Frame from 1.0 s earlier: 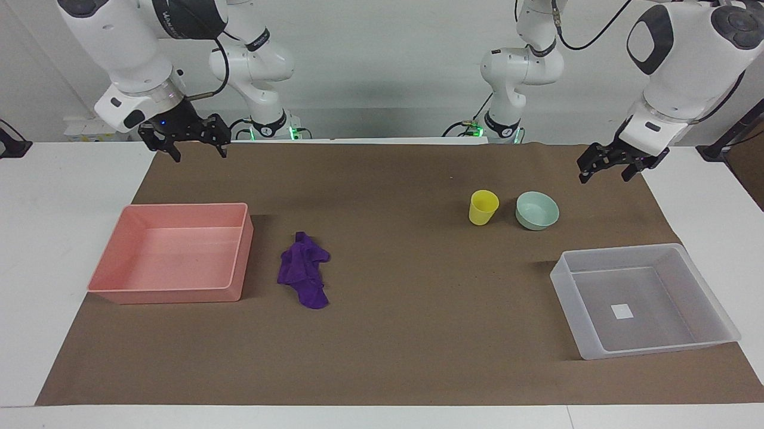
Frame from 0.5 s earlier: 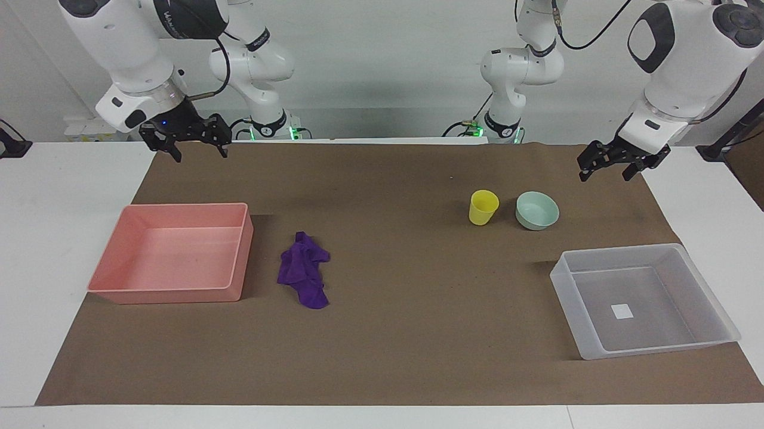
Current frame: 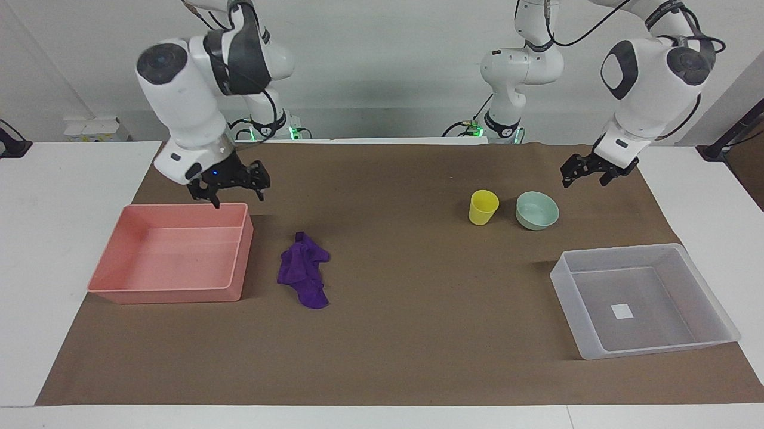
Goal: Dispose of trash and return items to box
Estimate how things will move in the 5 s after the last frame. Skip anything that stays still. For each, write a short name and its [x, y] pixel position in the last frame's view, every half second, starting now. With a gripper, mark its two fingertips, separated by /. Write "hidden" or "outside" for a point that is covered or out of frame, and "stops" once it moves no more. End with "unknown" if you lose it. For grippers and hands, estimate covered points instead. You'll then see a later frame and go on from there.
purple cloth: [303, 269] [303, 269] [303, 270] [298, 274] [266, 260] [222, 240] [203, 241] [210, 250] stops
mint green bowl: [537, 211] [537, 211] [536, 210] [537, 199] [569, 210] [602, 257] [609, 295] stops
robot's left gripper: [569, 184]/[603, 182] [538, 192]/[567, 190] [534, 203]/[553, 201] [546, 204]/[548, 204] [588, 198]/[591, 198] [632, 269]/[634, 268] [624, 292]/[626, 291] [625, 294]/[645, 288] [560, 220]/[594, 214] [495, 197]/[524, 192] [488, 204]/[505, 201]
robot's right gripper: [220, 203]/[260, 197] [271, 253]/[306, 246] [288, 268]/[313, 263] [298, 267]/[302, 267] [265, 250]/[271, 250] [207, 225]/[213, 224] [201, 232]/[206, 231] [200, 238]/[213, 237] [185, 230]/[221, 228] [191, 196]/[229, 192] [181, 160]/[221, 155]

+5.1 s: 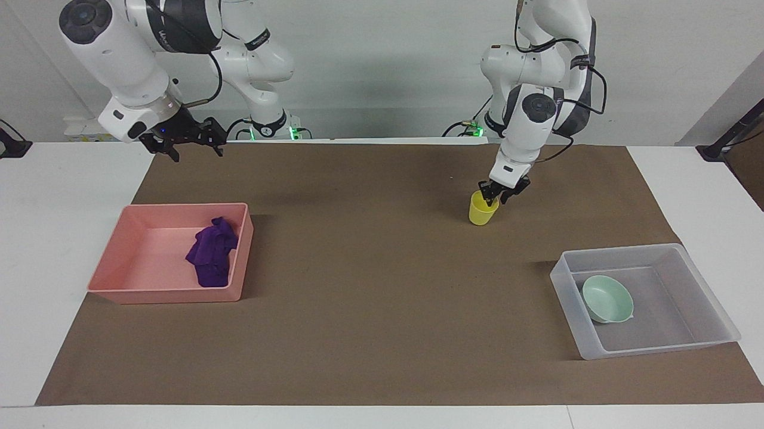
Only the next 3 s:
yellow cup: [483, 207] [509, 221] [591, 244] [613, 284] [606, 287] stops
robot's left gripper: [490, 206]/[502, 203] [519, 218]/[520, 217] [609, 240]/[610, 239] [623, 278]/[624, 277] [619, 283]/[632, 274] [632, 209]/[661, 198] [609, 172]/[648, 169]

